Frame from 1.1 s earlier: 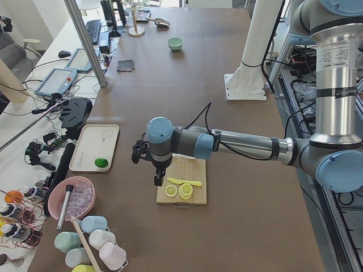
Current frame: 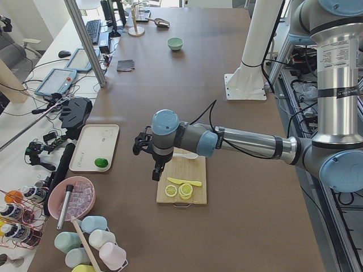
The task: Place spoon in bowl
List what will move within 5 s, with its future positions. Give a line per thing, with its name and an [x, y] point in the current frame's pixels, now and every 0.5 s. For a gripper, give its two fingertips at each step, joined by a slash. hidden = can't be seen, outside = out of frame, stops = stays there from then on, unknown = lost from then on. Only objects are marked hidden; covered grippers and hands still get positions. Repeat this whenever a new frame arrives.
white spoon: [186, 155] hidden hidden [186, 155] [186, 155] [186, 155] [186, 155] [186, 154] [185, 152] [185, 151] [179, 125]
green bowl: [175, 44] [175, 44] [175, 44] [175, 44] [175, 45] [175, 46] [174, 48] [177, 56] [182, 66] [186, 76] [190, 81]
robot's left gripper: [158, 179]/[164, 161] [156, 185]/[164, 167] [156, 174]/[162, 157] [160, 147]/[164, 132] [162, 143]/[166, 129] [166, 145]/[170, 132] [171, 154]/[175, 141] [175, 158]/[178, 147] [177, 159]/[179, 151] [176, 153]/[177, 150] [170, 127]/[171, 124]
robot's right gripper: [186, 5]/[186, 1] [185, 6]/[185, 1] [185, 11]/[184, 7] [182, 25]/[182, 20] [178, 37]/[178, 33] [176, 41]/[176, 37] [175, 43]/[175, 43] [174, 49]/[174, 49] [178, 60]/[179, 60] [187, 71]/[187, 71] [191, 76]/[191, 76]

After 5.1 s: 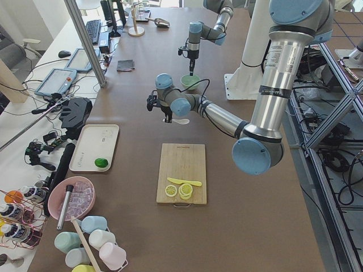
white spoon: [178, 121] [179, 99] [182, 91] [186, 85] stops
robot's left gripper: [170, 122]/[170, 119] [171, 100]/[171, 98] [174, 88]/[174, 86] [179, 85]/[178, 82] [175, 92]/[174, 82] [170, 109]/[172, 97] [157, 144]/[165, 130] [149, 165]/[160, 150] [151, 172]/[162, 156] [153, 175]/[165, 159] [154, 176]/[165, 160]
robot's right gripper: [191, 77]/[191, 76] [189, 68]/[191, 64] [186, 50]/[186, 46] [184, 45]/[184, 40] [183, 43]/[184, 38] [182, 37]/[182, 33] [180, 23]/[179, 19] [179, 15]/[178, 10] [180, 12]/[179, 7] stops

